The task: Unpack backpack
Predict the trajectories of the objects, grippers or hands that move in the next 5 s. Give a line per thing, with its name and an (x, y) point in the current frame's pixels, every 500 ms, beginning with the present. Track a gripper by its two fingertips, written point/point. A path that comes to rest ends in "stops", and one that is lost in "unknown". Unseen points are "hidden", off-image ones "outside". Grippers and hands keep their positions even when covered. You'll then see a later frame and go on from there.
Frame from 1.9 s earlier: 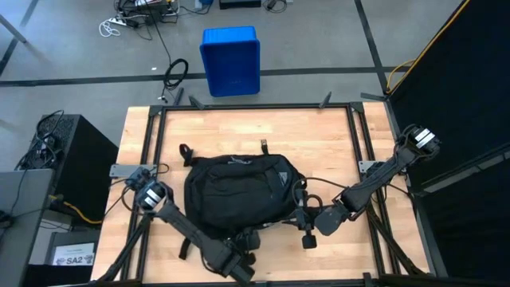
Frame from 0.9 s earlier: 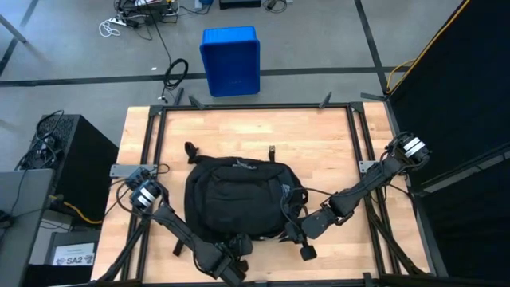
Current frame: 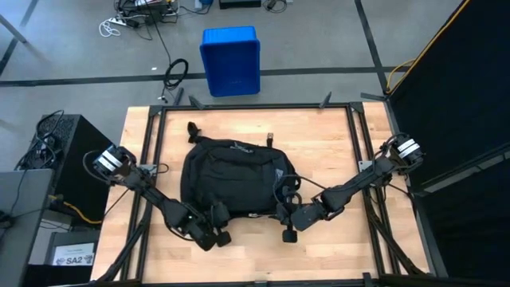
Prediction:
black backpack: (237, 179) (234, 183) (233, 183) (233, 184) (235, 186) (238, 188) (244, 189) (257, 189) (257, 187) (256, 185) (254, 182)
robot's left gripper: (231, 218)/(231, 218) (228, 222)/(228, 222) (228, 224)/(228, 224) (226, 210)/(226, 210) (228, 223)/(228, 223) (228, 229)/(228, 229) (229, 212)/(230, 217) (226, 193)/(230, 202) (244, 207)/(248, 218) (260, 221)/(262, 232) (242, 208)/(245, 217)
robot's right gripper: (273, 219)/(273, 219) (281, 238)/(278, 228) (285, 170)/(286, 165) (286, 207)/(286, 207) (286, 179)/(286, 179) (279, 173)/(279, 173) (287, 202)/(287, 202) (285, 214)/(285, 214) (258, 190)/(258, 190) (285, 191)/(285, 191) (303, 187)/(303, 187)

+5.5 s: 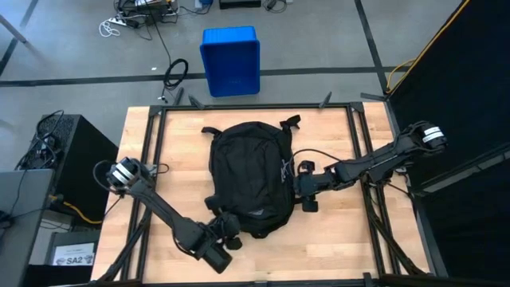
black backpack: (252, 179) (251, 178) (251, 176) (249, 171) (249, 183) (246, 191) (241, 192) (237, 191) stops
robot's left gripper: (238, 205)/(242, 214) (266, 214)/(269, 225) (269, 219)/(269, 229) (258, 213)/(258, 214) (252, 220)/(252, 220) (248, 221)/(248, 221) (238, 227)/(238, 227) (237, 233)/(237, 233) (239, 236)/(239, 236) (240, 239)/(240, 239) (241, 240)/(241, 240)
robot's right gripper: (294, 193)/(294, 185) (284, 199)/(283, 190) (285, 198)/(284, 188) (288, 197)/(286, 188) (289, 190)/(287, 180) (284, 191)/(282, 182) (286, 196)/(284, 189) (278, 195)/(277, 188) (271, 184)/(271, 178) (270, 178)/(269, 171) (271, 184)/(270, 179)

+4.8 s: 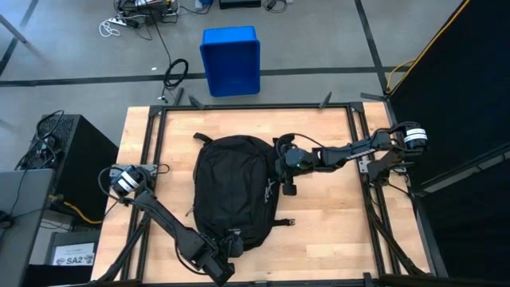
robot's left gripper: (240, 240)/(240, 240) (243, 239)/(243, 239) (243, 240)/(243, 240) (244, 241)/(244, 241) (244, 241)/(244, 241) (244, 240)/(244, 240) (244, 239)/(244, 239) (234, 229)/(234, 229) stops
robot's right gripper: (271, 178)/(270, 172) (268, 188)/(267, 179) (262, 184)/(261, 173) (262, 186)/(262, 175) (263, 196)/(262, 186) (267, 203)/(265, 190) (268, 194)/(268, 193) (275, 200)/(275, 200) (283, 219)/(283, 219) (279, 206)/(278, 202) (273, 211)/(271, 203)

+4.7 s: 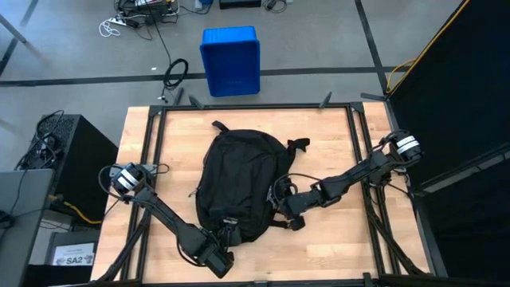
robot's right gripper: (276, 211)/(273, 202) (273, 212)/(271, 204) (274, 218)/(271, 210) (275, 211)/(273, 204) (274, 222)/(272, 219) (272, 211)/(271, 208) (282, 219)/(280, 216) (273, 222)/(271, 215) (276, 228)/(274, 219) (272, 217)/(272, 210) (271, 210)/(271, 202)

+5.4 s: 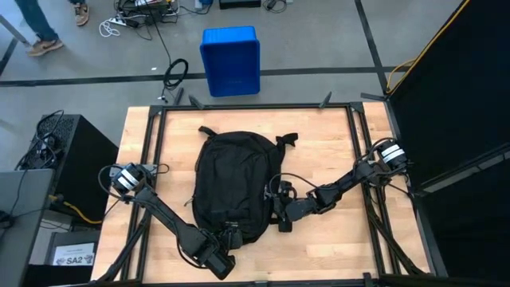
black backpack: (237, 187) (238, 188) (243, 188) (243, 188) (243, 188) (243, 188) (243, 188) (243, 188) (243, 188) (245, 192) (247, 199)
robot's left gripper: (238, 232)/(238, 232) (237, 231)/(237, 231) (239, 227)/(239, 227) (238, 220)/(240, 229) (238, 220)/(240, 229) (239, 220)/(240, 229) (239, 220)/(240, 229) (239, 220)/(241, 229) (240, 224)/(242, 234) (264, 243)/(264, 254) (275, 231)/(276, 240)
robot's right gripper: (268, 208)/(268, 203) (273, 215)/(273, 215) (279, 229)/(279, 229) (282, 229)/(282, 229) (280, 220)/(277, 213) (278, 219)/(275, 213) (276, 218)/(273, 213) (274, 219)/(273, 218) (274, 220)/(274, 219) (275, 224)/(275, 224) (278, 230)/(278, 230)

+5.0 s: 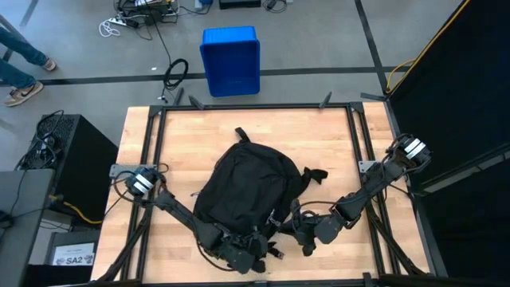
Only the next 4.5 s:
black backpack: (247, 199) (247, 199) (247, 199) (247, 199) (247, 199) (247, 200) (247, 200) (252, 196) (261, 186) (258, 185)
robot's left gripper: (275, 231)/(276, 240) (280, 221)/(282, 230) (281, 223)/(282, 226) (282, 224)/(282, 224) (282, 224)/(282, 224) (285, 227)/(285, 227) (286, 237)/(286, 237) (271, 250)/(271, 250) (245, 248)/(245, 248) (264, 246)/(264, 246)
robot's right gripper: (278, 230)/(278, 230) (278, 232)/(278, 232) (277, 231)/(277, 231) (277, 229)/(276, 227) (286, 234)/(284, 225) (283, 226)/(279, 216) (276, 218)/(274, 214) (277, 212)/(277, 212) (287, 204)/(287, 204) (279, 209)/(279, 209)

